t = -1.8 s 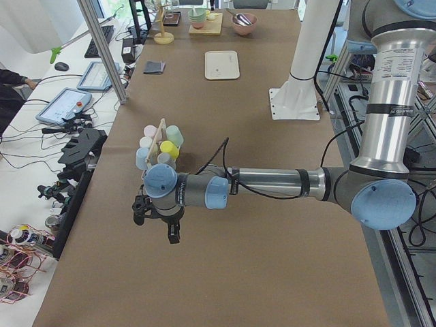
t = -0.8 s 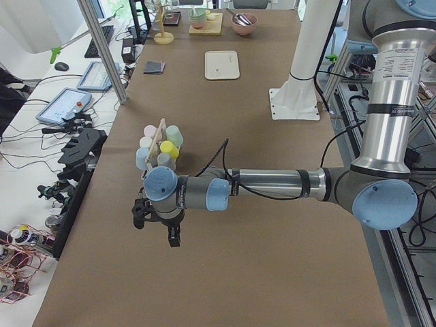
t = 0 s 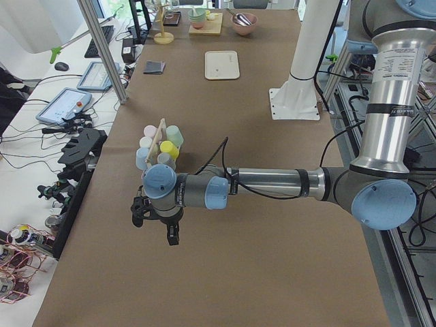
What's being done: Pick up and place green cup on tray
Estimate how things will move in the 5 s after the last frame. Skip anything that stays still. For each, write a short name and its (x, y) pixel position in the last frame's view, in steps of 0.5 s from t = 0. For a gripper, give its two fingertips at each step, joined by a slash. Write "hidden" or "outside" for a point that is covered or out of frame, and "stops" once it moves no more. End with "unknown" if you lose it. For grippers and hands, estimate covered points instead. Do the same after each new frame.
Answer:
robot's left gripper: (176, 239)/(176, 214) (176, 239)/(176, 214) (175, 238)/(175, 213) (175, 236)/(175, 211) (175, 230)/(175, 206) (178, 199)/(176, 177) (188, 154)/(183, 137) (193, 122)/(190, 109) (194, 111)/(202, 102) (193, 109)/(208, 110) (181, 103)/(193, 117)
robot's right gripper: (213, 7)/(214, 1) (214, 7)/(214, 1) (214, 7)/(214, 1) (213, 7)/(213, 1) (212, 7)/(212, 1) (212, 6)/(211, 1) (209, 10)/(209, 5) (208, 25)/(209, 20) (211, 40)/(211, 35) (212, 49)/(213, 44) (215, 51)/(215, 47)

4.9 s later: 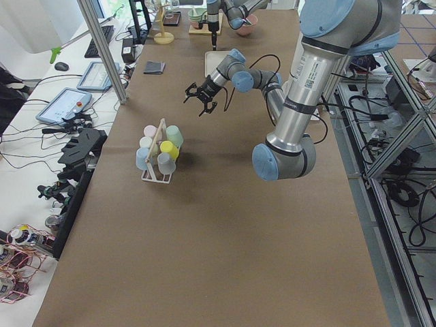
cream rectangular tray: (222, 65) (222, 65) (222, 65) (222, 65) (222, 65) (222, 65) (222, 65) (222, 67) (219, 71) (216, 75) (213, 79)
robot's left gripper: (184, 104)/(198, 116) (177, 111)/(186, 126) (182, 117)/(189, 132) (184, 121)/(189, 135) (183, 129)/(188, 142) (181, 127)/(186, 139) (177, 127)/(182, 139) (175, 129)/(180, 141) (171, 128)/(177, 140) (169, 130)/(175, 142) (168, 131)/(173, 143)
robot's right gripper: (214, 51)/(214, 47) (216, 52)/(216, 48) (218, 52)/(218, 48) (218, 52)/(218, 49) (218, 53)/(218, 51) (218, 54)/(218, 52) (218, 54)/(218, 53) (218, 53)/(218, 53) (217, 54)/(217, 53) (213, 57)/(213, 57) (211, 63)/(211, 63)

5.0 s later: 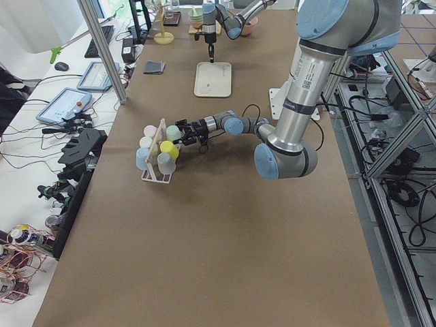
light green cup: (174, 136) (171, 133) (170, 127) (171, 118) (172, 109) (176, 102) (181, 95) (191, 92) (200, 89) (208, 86) (210, 91)
cream rectangular tray: (213, 79) (210, 88) (210, 95) (211, 99) (213, 104) stops
robot's left gripper: (168, 131)/(173, 143) (164, 132)/(168, 141) (162, 126)/(167, 136) (163, 119)/(167, 129) (165, 108)/(168, 119) (167, 93)/(170, 106) (174, 91)/(178, 104) (183, 92)/(191, 100) (193, 85)/(203, 86) (203, 89)/(214, 87) (207, 91)/(218, 88)
robot's right gripper: (211, 63)/(211, 63) (208, 70)/(208, 70) (211, 79)/(212, 78) (213, 84)/(213, 83) (213, 86)/(213, 86) (212, 87)/(212, 87) (212, 87)/(212, 87) (209, 85)/(210, 81) (204, 73)/(205, 68) (200, 56)/(200, 49) (205, 36)/(203, 29)

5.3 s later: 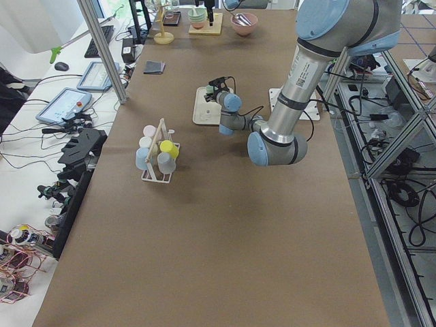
robot's left gripper: (207, 94)/(217, 91) (207, 96)/(216, 92) (206, 96)/(216, 92) (206, 97)/(217, 92) (204, 95)/(217, 90) (199, 79)/(212, 73) (178, 65)/(190, 58) (143, 92)/(155, 82) (125, 145)/(136, 130) (171, 224)/(174, 202) (197, 236)/(197, 212)
robot's right gripper: (210, 26)/(208, 19) (217, 12)/(215, 6) (221, 8)/(219, 1) stops

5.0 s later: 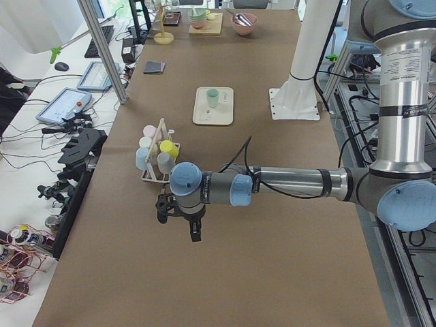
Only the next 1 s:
robot's left gripper: (197, 236)/(197, 212) (194, 246)/(192, 220) (192, 246)/(190, 220)

